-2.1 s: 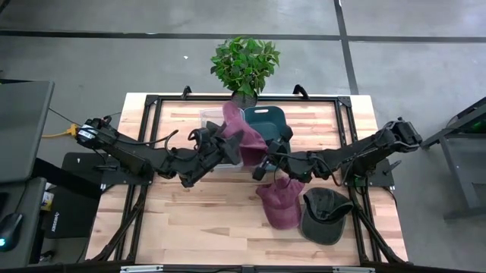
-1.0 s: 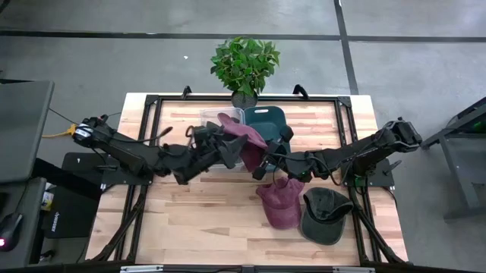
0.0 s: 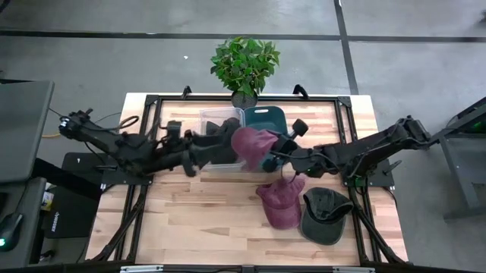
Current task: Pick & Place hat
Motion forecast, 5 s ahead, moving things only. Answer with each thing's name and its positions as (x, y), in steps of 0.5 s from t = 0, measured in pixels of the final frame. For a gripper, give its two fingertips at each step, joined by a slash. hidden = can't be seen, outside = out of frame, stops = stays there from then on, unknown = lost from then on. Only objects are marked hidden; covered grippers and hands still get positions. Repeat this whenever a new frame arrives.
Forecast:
maroon baseball cap: (254, 146) (264, 142) (263, 138) (261, 135) (260, 135) (261, 136) (263, 137) stops
robot's left gripper: (222, 138)/(224, 146) (205, 149)/(208, 159) (202, 149)/(207, 158) stops
robot's right gripper: (264, 132)/(264, 132) (276, 131)/(277, 131) (272, 123)/(272, 123) (269, 123)/(269, 123) (266, 119)/(266, 119) (262, 131)/(262, 130) (259, 141)/(262, 133) (263, 156)/(264, 145) (266, 157)/(268, 144) (276, 188)/(274, 173) (285, 220)/(282, 204)

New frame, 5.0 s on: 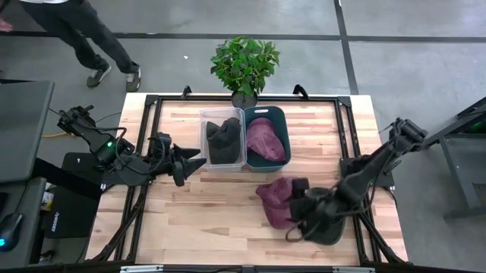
maroon baseball cap: (281, 202) (281, 202) (281, 202) (278, 199) (274, 195) (270, 196) (261, 212) (250, 202) (242, 184) (241, 175) (239, 167)
robot's left gripper: (201, 151)/(207, 159) (201, 153)/(207, 160) (201, 154)/(207, 162) (201, 155)/(207, 163) (201, 157)/(207, 164) (201, 157)/(207, 165) (201, 158)/(207, 165) (203, 162)/(208, 169) (205, 160)/(211, 166) (217, 153)/(224, 154) (221, 151)/(228, 148)
robot's right gripper: (285, 220)/(282, 204) (290, 235)/(285, 221) (289, 234)/(287, 220) (291, 229)/(289, 216) (285, 221)/(284, 209) (283, 218)/(283, 216) (276, 220)/(276, 220) (269, 209)/(269, 209) (264, 195)/(264, 195) (263, 187)/(263, 187) (261, 185)/(261, 184)

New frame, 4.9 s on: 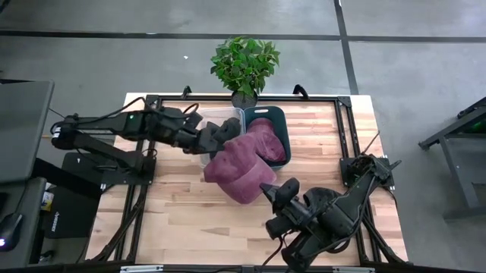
maroon baseball cap: (240, 168) (234, 162) (232, 163) (232, 159) (232, 155) (240, 147) (254, 137) (259, 127) (261, 118) (267, 120) (264, 122)
robot's left gripper: (218, 150)/(226, 148) (226, 156)/(232, 152) (229, 156)/(231, 155) (229, 155)/(229, 155) (230, 153)/(230, 153) (235, 133)/(235, 133) (256, 132)/(256, 132) (256, 115)/(256, 115) (254, 110)/(254, 110) (262, 121)/(262, 121) (260, 124)/(260, 124)
robot's right gripper: (262, 185)/(262, 185) (254, 176)/(254, 176) (251, 178)/(251, 178) (250, 182)/(250, 178) (251, 179)/(256, 168) (251, 193)/(258, 177) (244, 184)/(253, 169) (253, 173)/(257, 161) (242, 164)/(255, 152) (233, 147)/(248, 136) (254, 118)/(267, 110)

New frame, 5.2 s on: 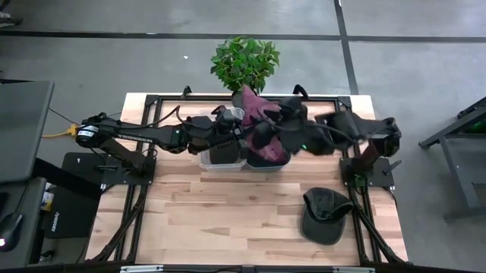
maroon baseball cap: (264, 121) (265, 124) (265, 124) (265, 125) (265, 125) (265, 125) (264, 125) (260, 131) (259, 137) (269, 147) (269, 140)
robot's left gripper: (259, 122)/(259, 122) (261, 128)/(261, 128) (261, 128)/(261, 128) (261, 128)/(261, 128) (261, 129)/(261, 129) (260, 129)/(260, 129) (261, 133)/(262, 135) (259, 135)/(265, 150) (252, 133)/(261, 150) (239, 145)/(247, 163) (227, 160)/(230, 173)
robot's right gripper: (251, 117)/(264, 111) (251, 109)/(263, 106) (257, 117)/(270, 115) (247, 115)/(260, 113) (247, 120)/(259, 117) (254, 120)/(255, 120) (254, 122)/(254, 122) (253, 123)/(253, 123) (258, 127)/(258, 127) (275, 136)/(275, 136) (276, 130)/(276, 130)

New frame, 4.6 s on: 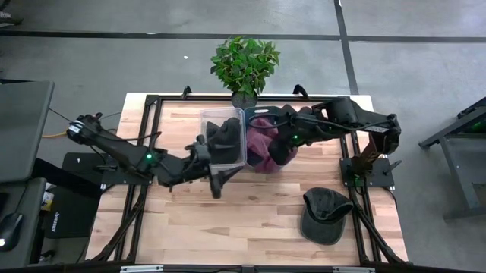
maroon baseball cap: (271, 149) (269, 138) (268, 139) (268, 139) (270, 139) (269, 136) (268, 138) hidden hidden hidden hidden
robot's left gripper: (235, 148)/(243, 166) (228, 163)/(230, 174) (228, 172)/(229, 180) stops
robot's right gripper: (276, 138)/(276, 138) (276, 128)/(276, 128) (272, 127)/(272, 127) (265, 124)/(265, 124) (269, 128)/(269, 128) (264, 132)/(264, 132) (257, 141)/(257, 141) (262, 134)/(262, 134) (261, 143)/(261, 143) (265, 135)/(265, 135) (273, 143)/(273, 143)

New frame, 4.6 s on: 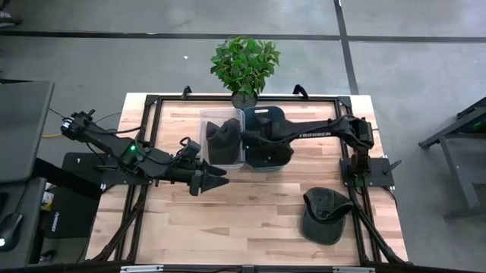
robot's left gripper: (227, 173)/(229, 180) (226, 173)/(229, 180) (226, 173)/(229, 180) (226, 173)/(229, 180) (226, 173)/(229, 181) (225, 174)/(229, 181) (225, 174)/(229, 181) (226, 176)/(229, 184) (225, 180)/(228, 190) (223, 183)/(226, 194) (221, 185)/(224, 196)
robot's right gripper: (268, 139)/(268, 139) (271, 143)/(271, 143) (267, 142)/(263, 137) (277, 150)/(273, 142) (273, 141)/(272, 134) (281, 146)/(281, 141) (295, 165)/(295, 162) (303, 182)/(305, 178) (316, 200)/(325, 194) (303, 206)/(316, 201) (300, 205)/(314, 202)

